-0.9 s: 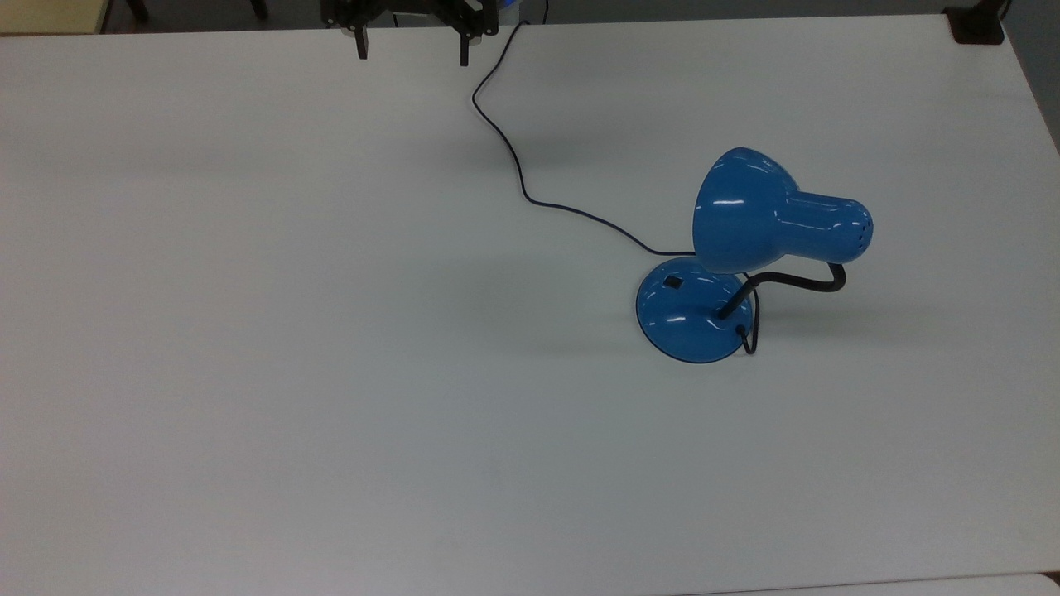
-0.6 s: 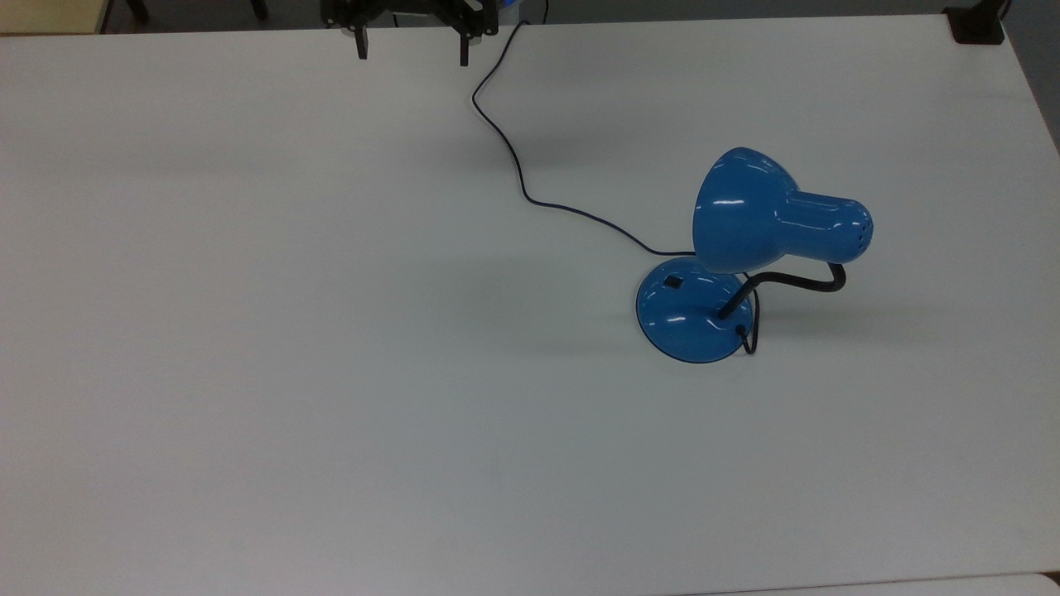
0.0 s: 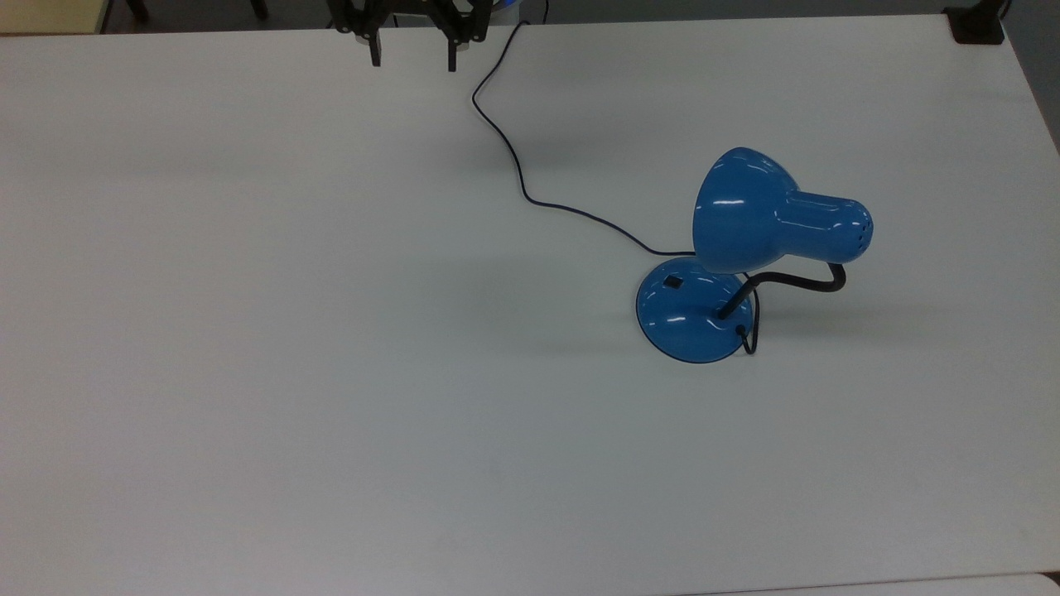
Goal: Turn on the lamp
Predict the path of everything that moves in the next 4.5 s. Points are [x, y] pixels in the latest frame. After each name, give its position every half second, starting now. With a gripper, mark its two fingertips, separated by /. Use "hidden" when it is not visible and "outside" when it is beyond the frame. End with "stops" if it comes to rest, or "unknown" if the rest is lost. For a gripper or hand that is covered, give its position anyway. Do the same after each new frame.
gripper: [382, 60]/[453, 65] [419, 73]/[420, 73] [470, 129]/[470, 129] [586, 228]/[586, 228] [652, 266]/[653, 266] [683, 288]/[684, 288] [685, 291]/[685, 291] [591, 220]/[591, 220] [441, 115]/[451, 115] [380, 66]/[451, 71]

